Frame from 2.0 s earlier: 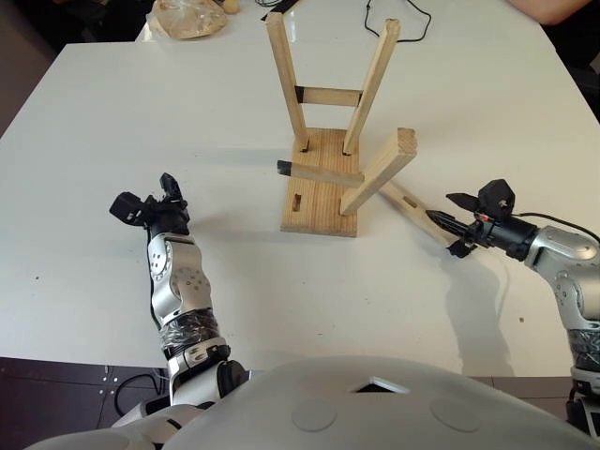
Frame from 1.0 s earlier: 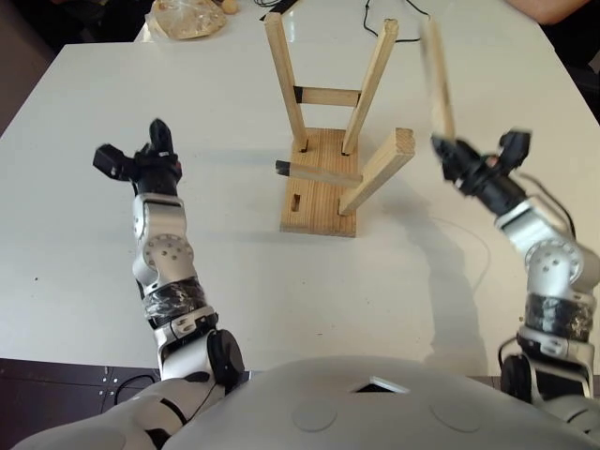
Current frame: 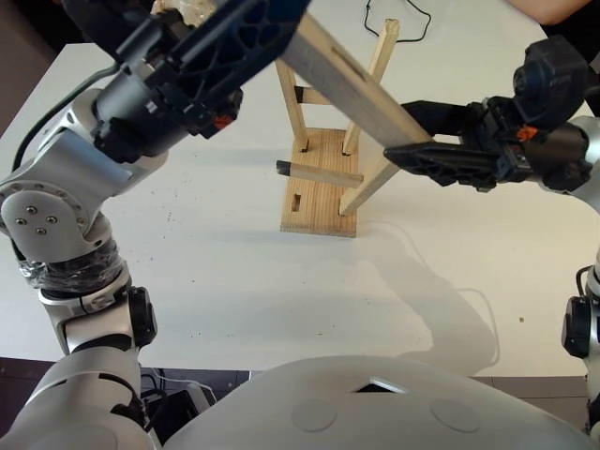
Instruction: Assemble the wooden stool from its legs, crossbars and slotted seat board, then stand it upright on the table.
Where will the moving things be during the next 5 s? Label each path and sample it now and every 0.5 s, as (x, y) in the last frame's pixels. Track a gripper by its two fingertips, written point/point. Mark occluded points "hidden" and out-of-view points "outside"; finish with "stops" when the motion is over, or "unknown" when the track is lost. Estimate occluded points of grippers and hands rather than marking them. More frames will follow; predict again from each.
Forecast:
wooden stool leg: (332, 67) (327, 79) (248, 71) (169, 63) (202, 131) (269, 182) (279, 170) (279, 171) (277, 173) (287, 156) (298, 157)
wooden stool with slotted seat: (336, 141) (336, 141) (336, 141) (336, 141) (342, 139) (351, 135) (351, 135) (350, 135) (350, 135) (344, 120) (344, 120)
left gripper: (311, 0)/(281, 0) (341, 9)/(313, 0) (258, 17)/(239, 4) (176, 25)/(165, 8) (214, 111)/(203, 95) (290, 170)/(277, 151) (302, 163)/(290, 141) (301, 168)/(291, 144) (297, 172)/(289, 147) (312, 157)/(302, 130) (324, 155)/(312, 132)
right gripper: (382, 152)/(397, 106) (378, 166)/(392, 120) (387, 120)/(400, 80) (396, 74)/(409, 40) (391, 71)/(407, 44) (409, 62)/(429, 44) (428, 42)/(447, 29) (436, 34)/(455, 23) (433, 36)/(454, 23) (423, 37)/(444, 22) (405, 0)/(427, 0)

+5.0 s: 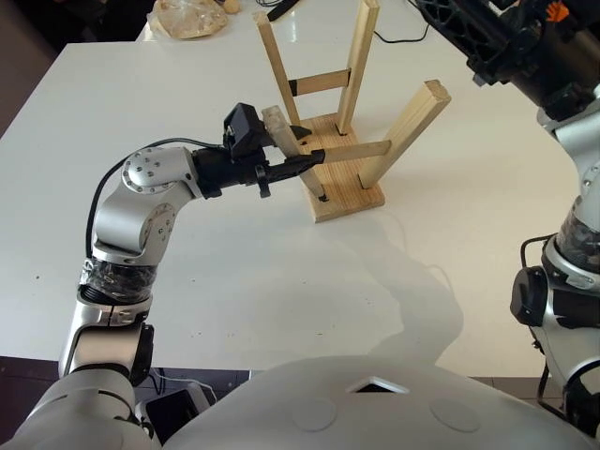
wooden stool leg: (298, 157) (304, 155) (308, 154) (311, 153) (311, 151) (297, 153) (284, 154) (286, 154) stops
wooden stool with slotted seat: (344, 120) (342, 120) (341, 119) (342, 118) (343, 119) (338, 123) stops
left gripper: (324, 155)/(312, 132) (328, 155)/(318, 133) (332, 154)/(322, 130) (335, 154)/(325, 131) (333, 157)/(322, 133) (313, 167)/(301, 140) (293, 177)/(279, 148) (219, 131)/(200, 125) (227, 121)/(213, 121) (255, 121)/(250, 121) (272, 145)/(267, 144)
right gripper: (405, 0)/(427, 0) (353, 64)/(363, 61) (325, 118)/(327, 114) (365, 90)/(368, 88) (418, 15)/(423, 14) (422, 51)/(426, 49) (425, 87)/(428, 84) (439, 122)/(443, 121) (433, 118)/(438, 117) (423, 104)/(427, 103) (414, 129)/(419, 128)

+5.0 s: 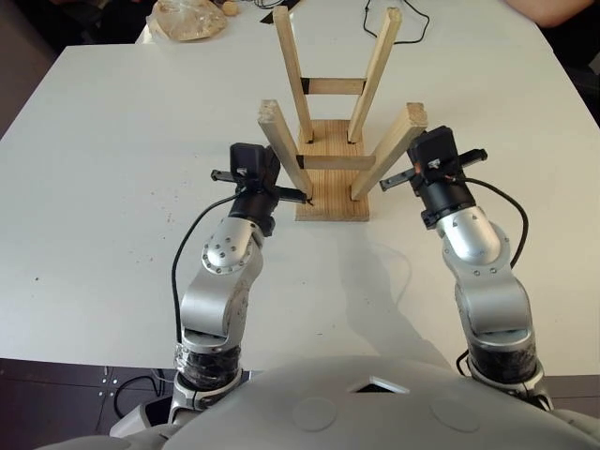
wooden stool leg: (289, 152) (289, 152) (289, 152) (289, 152) (289, 152) (268, 149) (247, 146) (243, 145) (243, 145) (249, 140) (268, 118)
wooden stool with slotted seat: (337, 127) (337, 127) (337, 127) (337, 127) (337, 127) (328, 141) (320, 155) (318, 157) (318, 157) (323, 155) (335, 156)
left gripper: (272, 145)/(267, 144) (221, 12)/(216, 12) (329, 19)/(323, 18) (329, 43)/(324, 42) outside outside (251, 234)/(249, 233) (253, 236)/(251, 234) (274, 246)/(272, 243) (291, 245)/(289, 242) (270, 229)/(268, 226)
right gripper: (414, 129)/(419, 128) (400, 16)/(405, 12) (396, 0)/(400, 0) (374, 52)/(378, 47) (436, 0)/(441, 0) (383, 92)/(386, 90) (329, 183)/(331, 180) (366, 186)/(368, 183) (396, 152)/(397, 149) (385, 170)/(387, 167) (397, 202)/(398, 199)

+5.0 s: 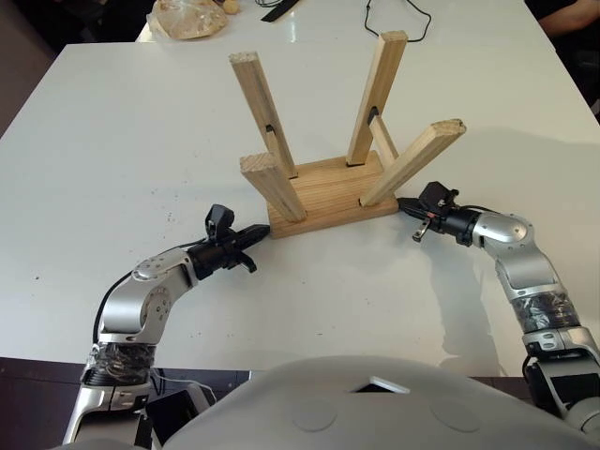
wooden stool leg: (268, 118) (269, 118) (272, 115) (278, 122) (292, 140) (296, 162) (296, 180) (296, 179) (296, 179) (297, 174) (300, 170)
wooden stool with slotted seat: (335, 156) (337, 156) (338, 153) (341, 167) (349, 181) (348, 171) (346, 168) (346, 167) (346, 167) (347, 161) (348, 157)
left gripper: (270, 229)/(268, 226) (273, 233)/(271, 231) (275, 228)/(273, 225) (271, 234)/(269, 232) (261, 249)/(259, 246) (262, 225)/(260, 222) (259, 208)/(257, 204) (244, 233)/(234, 219) (273, 244)/(265, 218) (279, 239)/(273, 212) (284, 220)/(278, 202)
right gripper: (397, 202)/(398, 199) (399, 206)/(401, 203) (399, 202)/(401, 199) (402, 222)/(403, 219) (426, 252)/(427, 248) (434, 222)/(435, 218) (434, 208)/(436, 204) (421, 224)/(427, 211) (408, 243)/(412, 219) (394, 234)/(400, 210) (392, 225)/(397, 207)

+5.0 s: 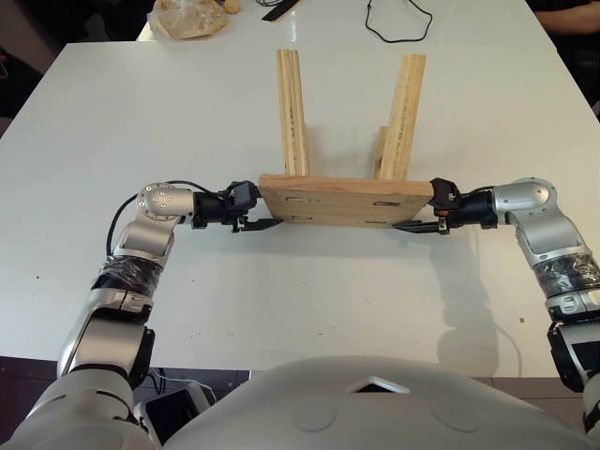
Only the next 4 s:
wooden stool leg: (300, 170) (300, 170) hidden hidden (238, 74) (258, 91) (277, 107) (254, 110) (262, 107)
wooden stool with slotted seat: (348, 157) (348, 156) (354, 142) (345, 91) (297, 37) (313, 51) (329, 65) (306, 75) (313, 74)
left gripper: (284, 220)/(278, 202) (289, 218)/(283, 202) (280, 196)/(271, 179) (244, 92)/(230, 80) (174, 3)/(177, 10) (221, 18)/(219, 31) (268, 34)/(262, 52) (202, 81)/(173, 89) (232, 118)/(198, 120)
right gripper: (392, 225)/(397, 207) (391, 225)/(396, 207) (398, 221)/(405, 204) (393, 161)/(402, 156) (387, 18)/(390, 32) (410, 9)/(409, 23) (432, 0)/(428, 13) (461, 42)/(500, 48) (446, 81)/(487, 83)

